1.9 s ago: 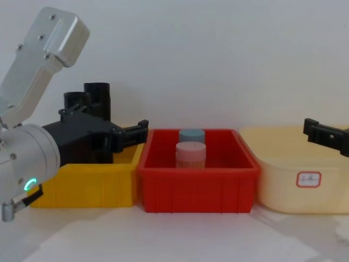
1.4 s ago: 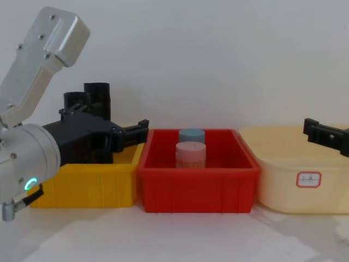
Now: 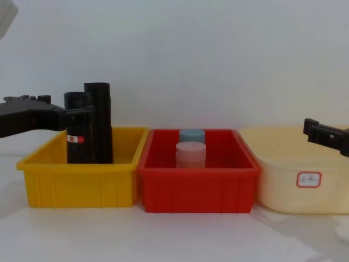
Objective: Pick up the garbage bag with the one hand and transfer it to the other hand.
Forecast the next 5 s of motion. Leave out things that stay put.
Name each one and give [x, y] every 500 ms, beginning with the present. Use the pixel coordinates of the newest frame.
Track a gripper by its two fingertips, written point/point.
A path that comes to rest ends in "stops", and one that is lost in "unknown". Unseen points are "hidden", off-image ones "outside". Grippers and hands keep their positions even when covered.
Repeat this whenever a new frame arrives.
black garbage bag roll with red label: [80, 142] [80, 142] [80, 142] [80, 142] [80, 142] [83, 141] [93, 122] [123, 74] [158, 56] [198, 57] [229, 59]
robot's left gripper: [49, 98]/[92, 110] [49, 105]/[90, 115] [51, 108]/[91, 118] [62, 108]/[101, 118] [69, 109]/[103, 118] [78, 110]/[97, 116] [91, 89]/[107, 94] [123, 41]/[137, 46] [158, 25]/[172, 29] [199, 26]/[213, 29] [228, 27]/[243, 28]
robot's right gripper: [306, 125]/outside [306, 125]/outside [306, 125]/outside [306, 125]/outside [306, 125]/outside [306, 125]/outside [306, 102]/outside [312, 84]/outside [318, 90]/outside [314, 94]/[346, 81] [295, 91]/[325, 79]

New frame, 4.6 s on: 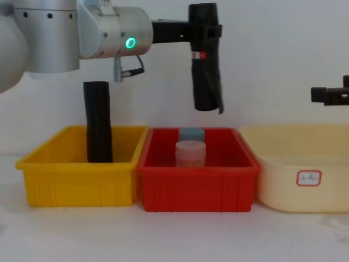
black garbage bag roll with red label: [206, 57] [234, 59] [247, 58] [259, 58] [269, 58] [279, 58] [273, 63] [272, 67] [271, 68] [273, 66] [277, 64]
robot's left gripper: [205, 26]/[219, 28] [233, 28]/[248, 29] [248, 30]/[263, 30] [257, 29]/[272, 29] [268, 25]/[284, 25] [276, 28]/[292, 27] [277, 31]/[293, 30] [275, 36]/[292, 35] [275, 38]/[291, 37] [278, 34]/[294, 32] [280, 30]/[297, 28]
robot's right gripper: [313, 93]/[344, 80] [292, 91]/[321, 80] [280, 91]/[310, 79] [281, 84]/[314, 70] [275, 77]/[308, 64] [263, 81]/[295, 68] [250, 88]/[282, 76] [249, 94]/[281, 83] [244, 94]/[277, 83] [244, 98]/[276, 88] [254, 101]/[283, 92]

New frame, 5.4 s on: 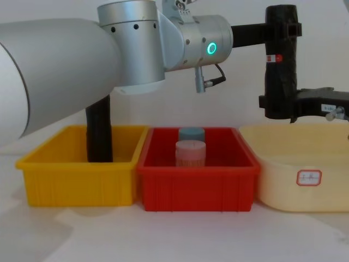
black garbage bag roll with red label: [281, 62] [284, 61] [296, 59] [315, 63] [327, 74] [322, 110] [309, 151] [304, 168] stops
robot's left gripper: [281, 30]/[298, 28] [278, 30]/[303, 26] [266, 30]/[309, 24] [247, 28]/[289, 17] [212, 29]/[251, 16] [172, 33]/[211, 24] [131, 37]/[173, 31] [106, 39]/[149, 34] [97, 39]/[141, 35] [95, 39]/[139, 35] [94, 40]/[138, 35]
robot's right gripper: [261, 100]/[281, 94] [263, 99]/[282, 93] [274, 97]/[293, 92] [296, 99]/[316, 95] [313, 109]/[333, 104] [321, 125]/[340, 116] [320, 135]/outside [310, 136]/[341, 120] [268, 134]/[296, 124] [239, 117]/[267, 110] [217, 124]/[245, 111]

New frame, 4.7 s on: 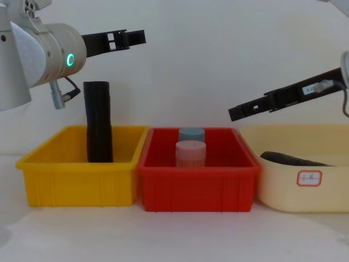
toothpick jar with pink lid: [191, 168] [191, 168] [191, 168] [191, 168] [191, 168] [191, 166] [192, 164] [198, 154] [223, 108] [275, 76] hidden
robot's right gripper: [231, 115]/[259, 106] [207, 131]/[236, 115] [188, 132]/[217, 116] [176, 137]/[204, 123] [172, 148]/[200, 134] [176, 162]/[203, 148] [180, 166]/[200, 155] [183, 159]/[201, 150] [206, 109]/[226, 105] [265, 68]/[287, 69] [302, 107]/[326, 107]

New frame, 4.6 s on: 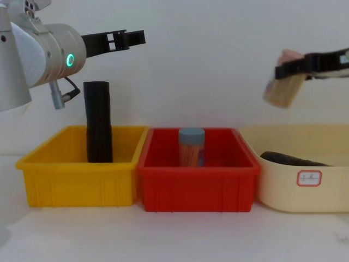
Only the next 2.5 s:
robot's right gripper: [276, 72]/[298, 73] [303, 111]/[331, 111] [309, 122]/[344, 122] [302, 96]/[337, 95] [279, 89]/[314, 87] [271, 87]/[306, 85]

